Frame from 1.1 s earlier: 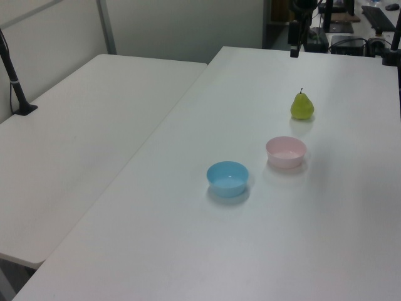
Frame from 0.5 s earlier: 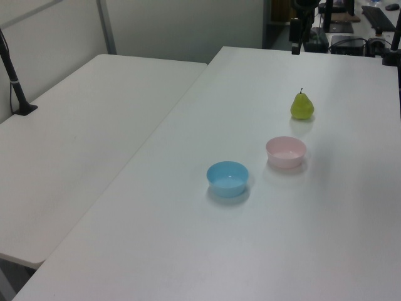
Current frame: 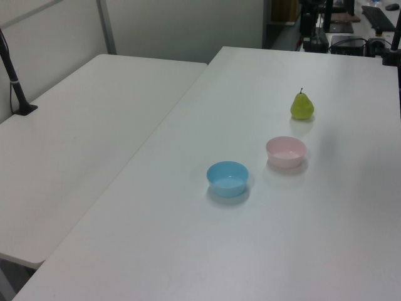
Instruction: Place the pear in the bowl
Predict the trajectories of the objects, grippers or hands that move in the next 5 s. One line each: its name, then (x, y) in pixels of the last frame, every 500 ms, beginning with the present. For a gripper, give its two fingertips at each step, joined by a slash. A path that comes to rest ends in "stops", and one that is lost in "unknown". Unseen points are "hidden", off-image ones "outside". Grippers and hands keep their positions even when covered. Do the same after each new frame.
green pear: (302, 107) (302, 107) (302, 107) (302, 107) (303, 106) (302, 101) (298, 100) (289, 117) (285, 135) (285, 146) (285, 147)
gripper: (312, 38)/(308, 49) (313, 67)/(311, 79) (305, 90)/(303, 102) (302, 100)/(302, 111) (304, 102)/(304, 109) (303, 94)/(304, 101) (299, 93)/(299, 100) (290, 108)/(289, 117) (286, 127)/(285, 136) (285, 137)/(283, 146) (283, 129)/(281, 146)

